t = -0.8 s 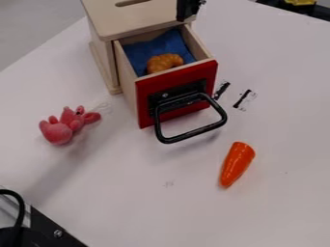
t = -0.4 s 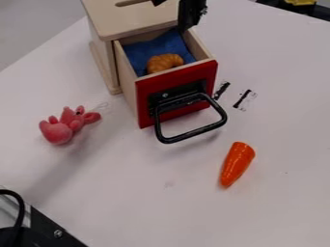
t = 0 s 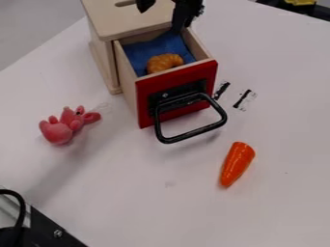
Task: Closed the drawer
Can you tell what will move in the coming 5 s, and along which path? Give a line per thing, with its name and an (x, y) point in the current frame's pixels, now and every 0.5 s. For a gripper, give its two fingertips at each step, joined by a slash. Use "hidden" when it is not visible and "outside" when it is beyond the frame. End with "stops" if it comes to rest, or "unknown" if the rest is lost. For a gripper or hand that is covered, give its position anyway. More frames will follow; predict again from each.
red-fronted wooden drawer with black handle: (166, 78) (166, 78) (166, 78) (166, 78) (165, 78) (160, 71) (152, 58) (145, 48) (142, 43) stops
toy croissant: (164, 64) (164, 64) (164, 64) (164, 64) (164, 64) (159, 56) (155, 48) hidden hidden hidden hidden
blue cloth: (158, 54) (158, 54) (158, 54) (157, 54) (157, 54) (152, 47) (148, 40) hidden hidden hidden hidden
black robot gripper: (142, 12)/(175, 34) (150, 41)/(190, 57) (159, 70)/(205, 80) (160, 91)/(208, 93) (156, 106)/(202, 100) (152, 103)/(195, 94) (144, 86)/(183, 78) (136, 73)/(174, 65) (131, 67)/(169, 58) (132, 60)/(171, 52) (137, 32)/(178, 27)

